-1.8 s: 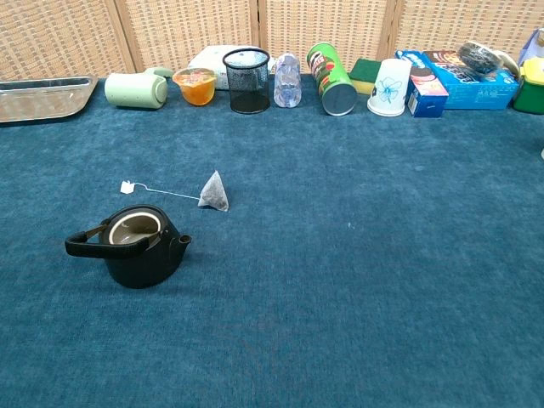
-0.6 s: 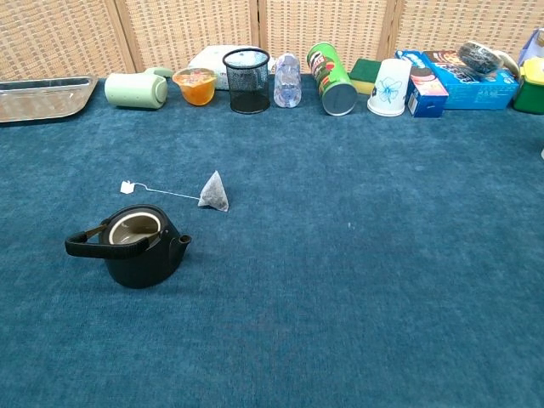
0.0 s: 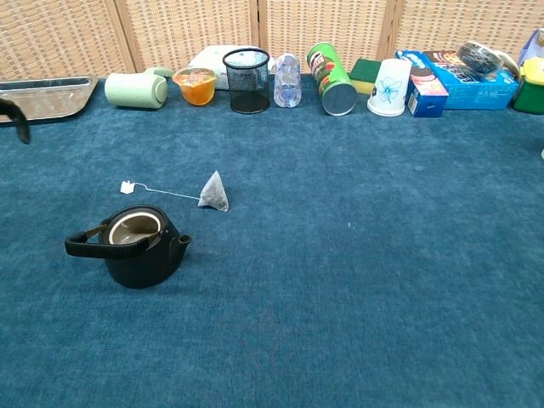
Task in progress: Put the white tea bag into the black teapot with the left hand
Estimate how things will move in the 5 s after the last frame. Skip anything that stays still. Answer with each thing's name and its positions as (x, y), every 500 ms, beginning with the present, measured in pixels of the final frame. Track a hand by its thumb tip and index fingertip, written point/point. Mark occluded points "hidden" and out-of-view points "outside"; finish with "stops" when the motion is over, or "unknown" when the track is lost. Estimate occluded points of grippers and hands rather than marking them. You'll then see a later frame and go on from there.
left robot hand: (0, 155)/(26, 143) (45, 163)/(61, 153) (81, 172)/(91, 163) (105, 182)/(113, 172) (125, 190)/(130, 181) (132, 191)/(137, 183) (132, 190)/(138, 183) (133, 190)/(137, 185) (135, 191)/(136, 186) (137, 188)/(135, 183) (132, 172)/(129, 168)

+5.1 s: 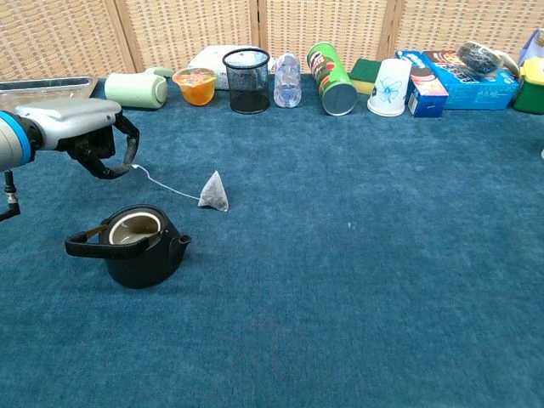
white pyramid tea bag: (213, 194) (188, 189) (178, 174) (148, 167) (153, 197) (155, 214) (150, 214) (126, 224) (122, 226) stops
left robot hand: (130, 167)/(128, 164) (128, 115)/(125, 111) (112, 62)/(108, 56) (94, 33)/(90, 26) (84, 70)/(81, 63) (69, 101)/(66, 94) (41, 111)/(37, 104) (14, 122)/(10, 115) (36, 144)/(32, 137) (22, 149)/(19, 144) (4, 174)/(3, 168)

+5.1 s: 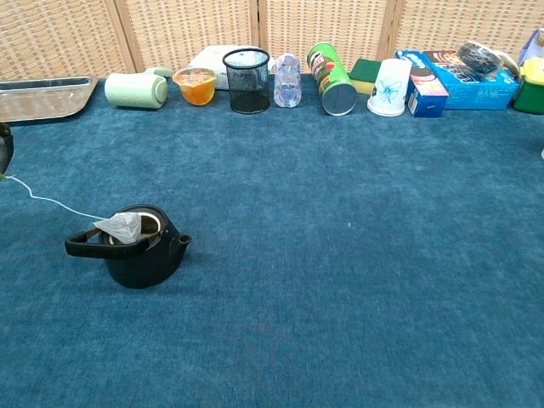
white pyramid tea bag: (122, 226) (122, 226) (122, 226) (122, 226) (125, 227) (135, 229) (138, 230) (141, 229) stops
left robot hand: (0, 179)/(0, 174) (0, 168)/(37, 165) (0, 170)/(75, 184) (31, 185)/(105, 208) (44, 201)/(113, 222) (60, 215)/(130, 225) (72, 222)/(138, 233) (81, 221)/(145, 231) (75, 197)/(143, 204) (45, 150)/(109, 138) (8, 148)/(32, 83)

